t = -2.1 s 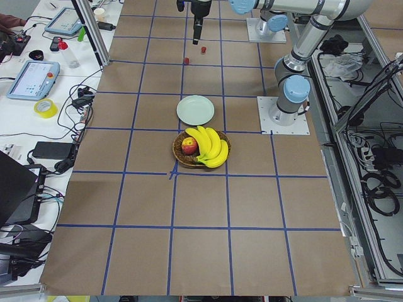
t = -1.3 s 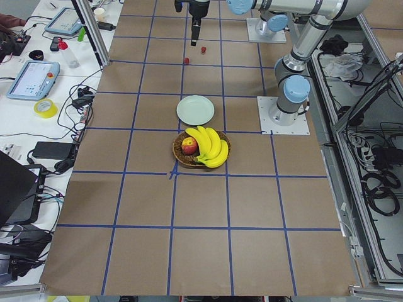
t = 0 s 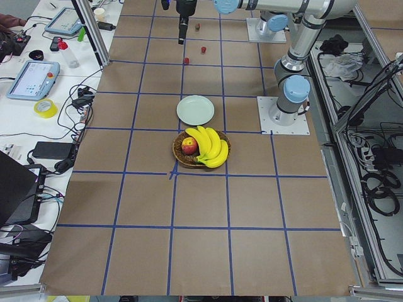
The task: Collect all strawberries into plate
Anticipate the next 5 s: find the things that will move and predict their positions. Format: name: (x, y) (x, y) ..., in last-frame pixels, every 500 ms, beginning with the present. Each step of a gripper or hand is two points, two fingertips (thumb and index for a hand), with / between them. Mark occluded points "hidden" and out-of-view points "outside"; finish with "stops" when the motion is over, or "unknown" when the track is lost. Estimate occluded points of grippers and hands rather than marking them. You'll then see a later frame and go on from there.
red strawberry: (186, 61) (186, 61) (186, 61) (186, 61) (186, 61) (186, 61) (189, 66) (193, 72) (194, 75) (195, 79) (196, 79)
robot's right gripper: outside outside (184, 12)/(183, 4) (180, 43)/(180, 35) (184, 62)/(186, 54) (186, 66)/(188, 59) (187, 66)/(188, 63) (195, 77)/(196, 74) (197, 79)/(199, 74) (192, 60)/(194, 52) (195, 50)/(198, 41)

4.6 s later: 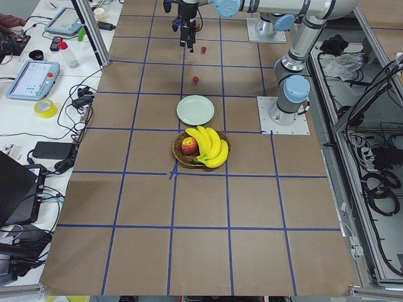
red strawberry: (203, 50) (203, 50) (203, 50) (203, 52) (200, 61) (197, 70) (194, 74) (193, 75) (193, 75) hidden hidden
robot's left gripper: (182, 47)/(183, 34) (182, 47)/(183, 34) (182, 47)/(183, 34) (183, 49)/(184, 36) (185, 56)/(185, 43) (184, 62)/(184, 50) (184, 63)/(184, 50) (185, 67)/(186, 54) (187, 76)/(189, 63) (190, 82)/(192, 70) (191, 86)/(194, 74)
robot's right gripper: (192, 56)/(194, 47) (197, 50)/(199, 42) (203, 55)/(205, 47) (204, 54)/(204, 51) (198, 59)/(199, 56) (196, 75)/(197, 72) (196, 76)/(197, 71) (191, 59)/(192, 51) (189, 43)/(190, 34) (192, 33)/(192, 25) (196, 31)/(196, 24)

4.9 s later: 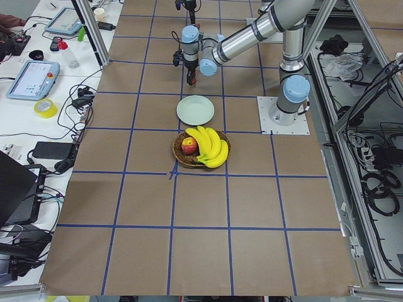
red strawberry: (193, 81) (193, 81) (193, 82) (191, 80) (188, 82) (188, 93) (189, 105) (188, 110) (187, 114) (186, 118) (186, 118)
robot's left gripper: (191, 85)/(193, 73) (194, 88)/(196, 77) (195, 86)/(196, 80) (194, 85)/(195, 80) (187, 83)/(187, 79) (185, 99)/(186, 95) (191, 110)/(191, 106) (191, 113)/(191, 104) (185, 103)/(186, 92) (188, 85)/(187, 75) (193, 79)/(190, 70)
robot's right gripper: (194, 30)/(194, 23) (200, 33)/(200, 27) (199, 31)/(198, 28) (196, 38)/(196, 35) (199, 56)/(200, 53) (201, 70)/(201, 68) (201, 72)/(201, 69) (198, 68)/(199, 63) (190, 47)/(191, 39) (187, 16)/(188, 7) outside

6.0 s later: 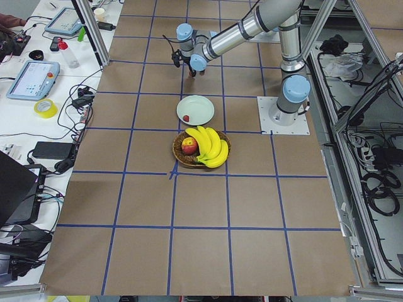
red strawberry: (193, 75) (194, 89) (196, 103) (197, 112) (198, 114) stops
dark strawberry with green top: (202, 71) hidden hidden hidden hidden (202, 69) (203, 69) (203, 69) (202, 70) (195, 74) (189, 81)
person's hand: (26, 23)/(28, 21) (26, 23)/(28, 21) (26, 23)/(28, 21) (26, 23)/(28, 21) (26, 23)/(28, 21) (26, 23)/(28, 21) (26, 22)/(29, 19) (27, 21)/(29, 18) (27, 20)/(30, 16) (27, 20)/(30, 16) (28, 18)/(34, 15)
robot's left gripper: (192, 76)/(191, 71) (182, 79)/(181, 74) (192, 105)/(192, 99) (198, 115)/(199, 110) (195, 109)/(195, 100) (195, 78)/(193, 70) (201, 70)/(198, 62) (205, 74)/(202, 67) (205, 72)/(203, 69) (197, 74)/(196, 70) (188, 89)/(188, 85)

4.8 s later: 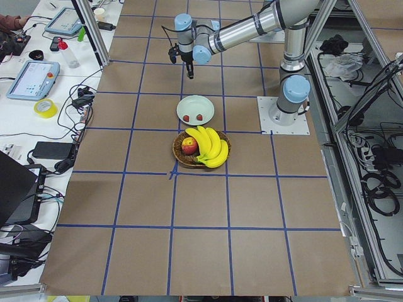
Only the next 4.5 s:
dark strawberry with green top: (191, 76) (187, 86) (193, 106) (191, 109) (187, 107) (184, 105) stops
robot's left gripper: (191, 80)/(191, 76) (190, 102)/(190, 97) (196, 115)/(196, 110) (193, 112)/(194, 107) (191, 111)/(192, 102) (188, 82)/(190, 72) (189, 52)/(193, 42) (180, 43)/(185, 31) (182, 43)/(188, 31) (184, 43)/(188, 31)

